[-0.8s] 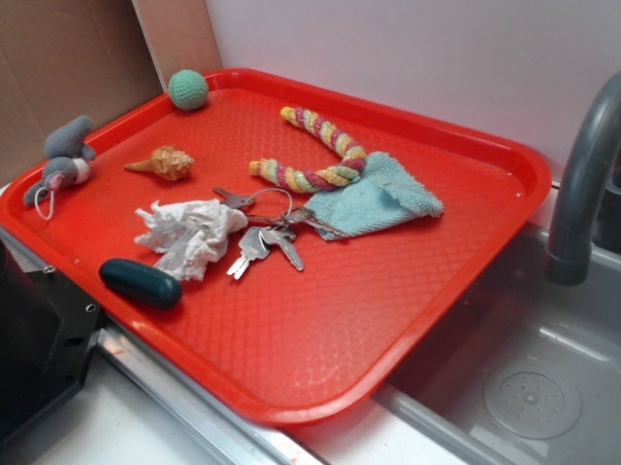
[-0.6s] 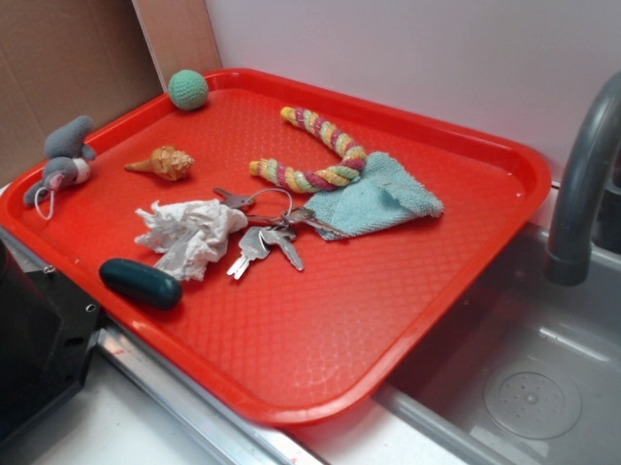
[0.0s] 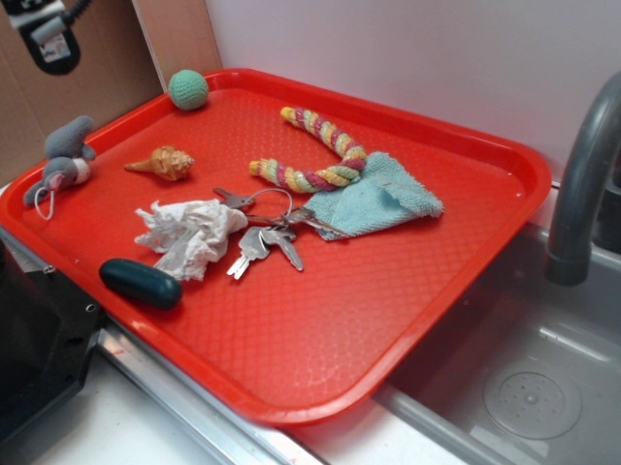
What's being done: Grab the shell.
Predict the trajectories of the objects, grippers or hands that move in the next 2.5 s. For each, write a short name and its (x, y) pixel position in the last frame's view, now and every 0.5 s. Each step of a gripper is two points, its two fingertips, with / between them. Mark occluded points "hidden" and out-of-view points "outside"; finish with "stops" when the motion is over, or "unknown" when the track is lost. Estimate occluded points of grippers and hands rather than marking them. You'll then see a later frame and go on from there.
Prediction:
orange spiral seashell: (165, 163) (165, 163) (165, 163) (158, 139) (146, 98) (145, 37)
robot's right gripper: (53, 28)/(70, 54) (149, 74)/(134, 109) (194, 131)/(178, 168) (179, 171)/(165, 205) (191, 127)/(182, 149) (197, 34)/(214, 53)

